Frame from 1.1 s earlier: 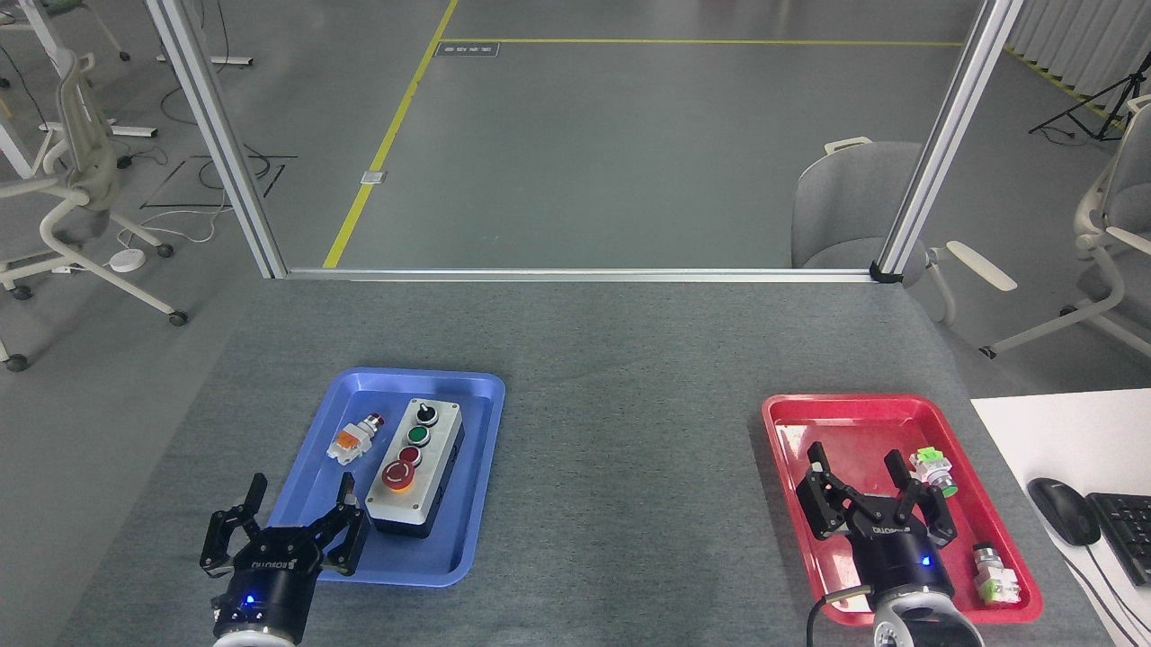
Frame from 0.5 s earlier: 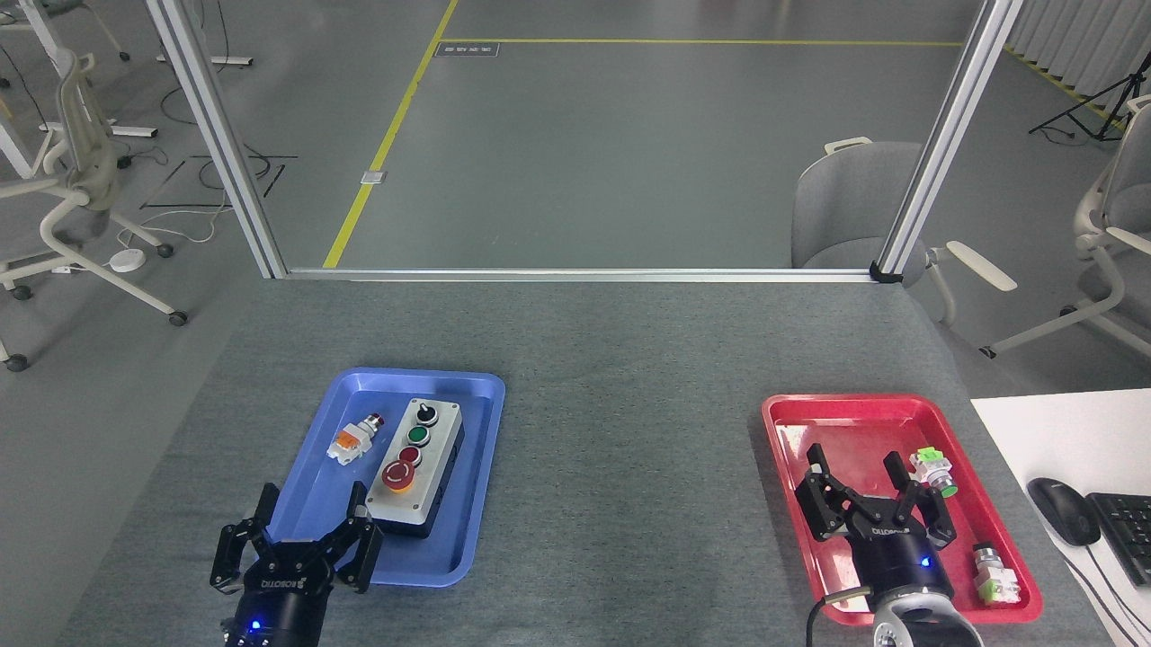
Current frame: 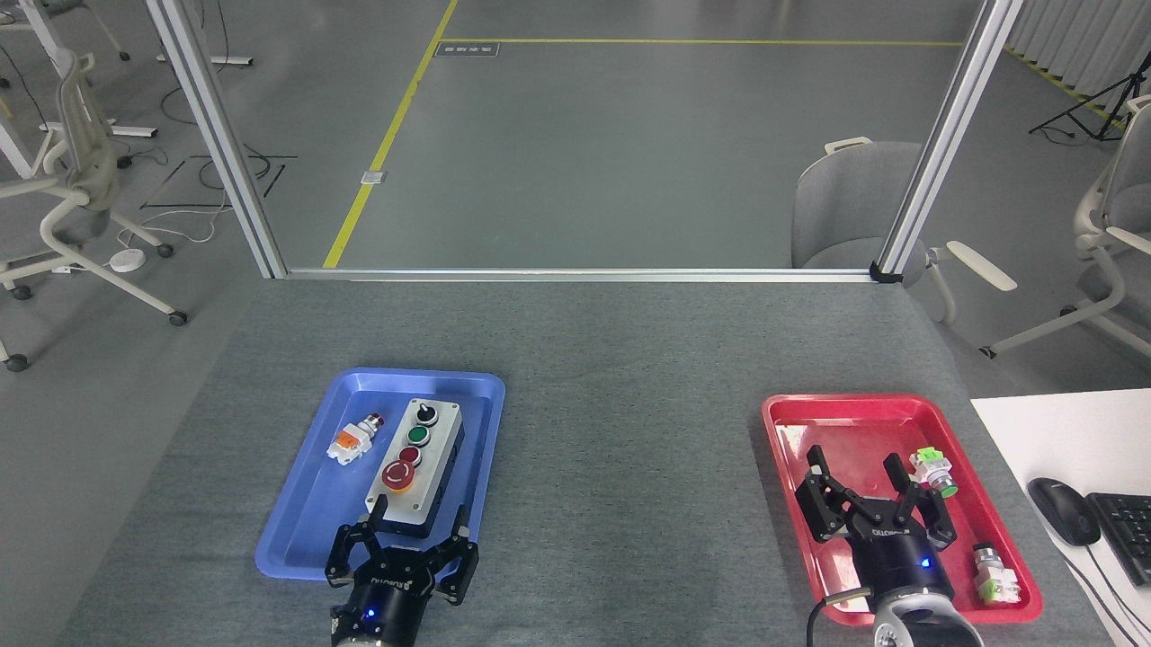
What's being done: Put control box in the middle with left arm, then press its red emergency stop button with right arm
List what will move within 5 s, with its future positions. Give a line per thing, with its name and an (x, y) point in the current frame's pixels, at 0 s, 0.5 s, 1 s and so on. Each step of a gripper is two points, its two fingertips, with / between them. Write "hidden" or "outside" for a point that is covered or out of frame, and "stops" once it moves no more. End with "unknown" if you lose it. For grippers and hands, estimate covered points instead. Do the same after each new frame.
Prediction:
grey control box with buttons: (415, 467) (415, 467) (415, 467) (417, 463) (414, 465) (420, 463) (431, 458) (431, 425) (488, 404) (646, 458) (656, 493)
robot's left gripper: (383, 495)/(455, 503) (363, 498)/(433, 503) (345, 480)/(415, 484) (355, 488)/(423, 492) (363, 487)/(430, 490) (380, 482)/(445, 485) (405, 475)/(456, 476) (435, 445)/(435, 445) (472, 397)/(472, 397) (643, 469)/(643, 469) (626, 504)/(671, 533)

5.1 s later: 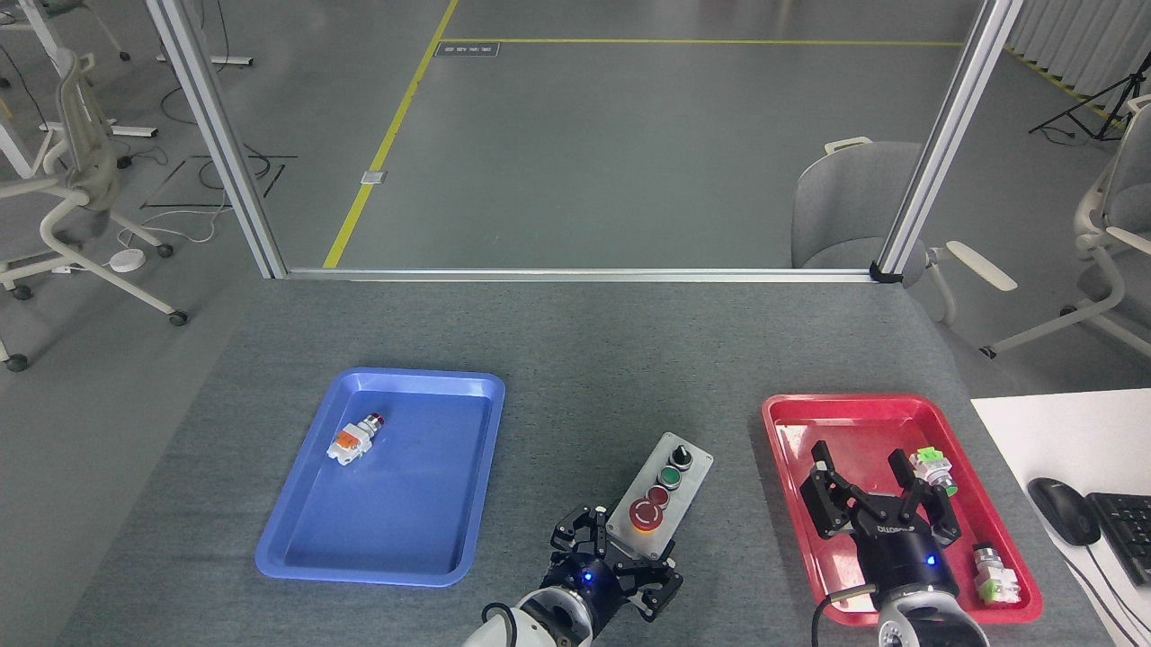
robot's left gripper: (618, 506)/(676, 545) (590, 520)/(650, 560) (387, 470)/(452, 491) (229, 392)/(302, 381) (217, 386)/(290, 368) (234, 411)/(305, 393) (238, 417)/(309, 398) (297, 448)/(363, 429) stops
robot's right gripper: (889, 449)/(818, 443) (895, 447)/(825, 440) (892, 443)/(824, 437) (789, 416)/(789, 416) (691, 472)/(691, 472) (650, 507)/(650, 507) (636, 511)/(636, 511) (634, 519)/(633, 520) (762, 409)/(707, 417) (866, 429)/(807, 414) (898, 454)/(831, 437)

